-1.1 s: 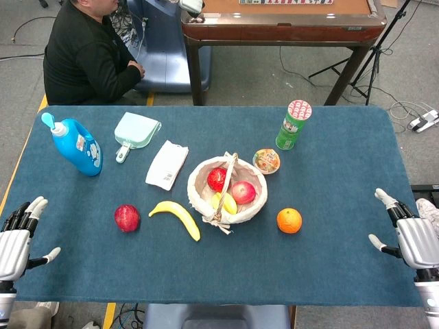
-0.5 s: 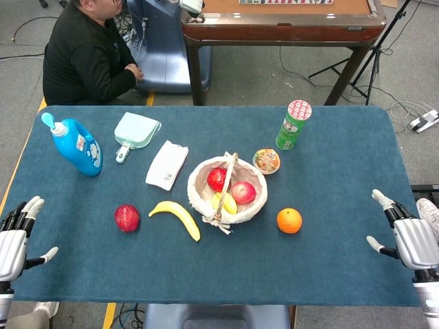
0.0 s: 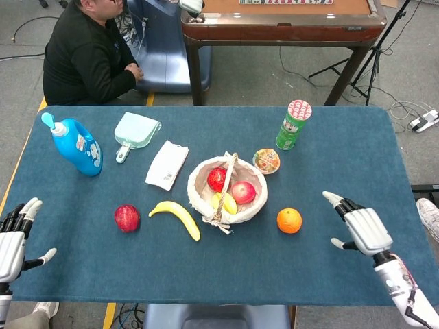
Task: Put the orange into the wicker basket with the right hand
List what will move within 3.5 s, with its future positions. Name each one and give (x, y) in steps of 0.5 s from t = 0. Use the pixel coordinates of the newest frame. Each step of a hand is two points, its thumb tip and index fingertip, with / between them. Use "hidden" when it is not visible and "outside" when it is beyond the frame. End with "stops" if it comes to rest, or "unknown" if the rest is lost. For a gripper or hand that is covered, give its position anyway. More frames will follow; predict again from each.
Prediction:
orange: (289, 221) (289, 221) (289, 221) (288, 221) (280, 206) (263, 193) (226, 193) (228, 189)
right robot hand: (332, 240)/(324, 193) (305, 234)/(290, 197) (297, 238)/(281, 203) (292, 234)/(281, 206) (283, 221)/(272, 191) (266, 208)/(256, 176) (268, 206)/(256, 166) (314, 212)/(307, 171)

